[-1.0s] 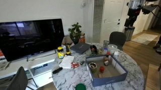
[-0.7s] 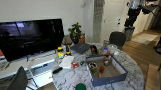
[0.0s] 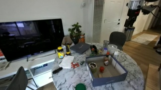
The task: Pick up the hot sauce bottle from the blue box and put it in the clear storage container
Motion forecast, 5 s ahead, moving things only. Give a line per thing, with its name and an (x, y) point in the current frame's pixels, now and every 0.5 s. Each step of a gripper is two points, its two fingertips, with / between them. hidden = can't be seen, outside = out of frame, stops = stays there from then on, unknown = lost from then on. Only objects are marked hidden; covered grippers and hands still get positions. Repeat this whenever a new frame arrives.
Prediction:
hot sauce bottle with red cap: (107, 60) (107, 60) (107, 60) (107, 60) (107, 60) (107, 60) (107, 60) (107, 51) (104, 43) (100, 40) (99, 40)
gripper: (130, 27)/(126, 31) (124, 40)/(120, 45) (121, 46)/(119, 51) (113, 49)/(110, 53) (109, 53)/(107, 57) (107, 55)/(106, 57) (107, 55)/(106, 57) (108, 45)/(107, 46) (107, 40)/(106, 41) (100, 34)/(99, 35) (98, 35)/(97, 36)

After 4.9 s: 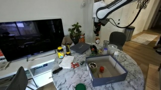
hot sauce bottle with red cap: (97, 40) (103, 41) (103, 41) (101, 40) (102, 42) (99, 45) (100, 46) (100, 48) (100, 50) stops
gripper: (98, 35)/(97, 36) (104, 37)/(103, 38) (104, 36)/(103, 37) (102, 36)/(101, 37) (103, 38)/(101, 38) (100, 41)/(99, 42) (102, 42)/(100, 42) (101, 45)/(100, 45) (100, 46)/(99, 47) (101, 47)/(99, 48) (101, 41)/(97, 43)

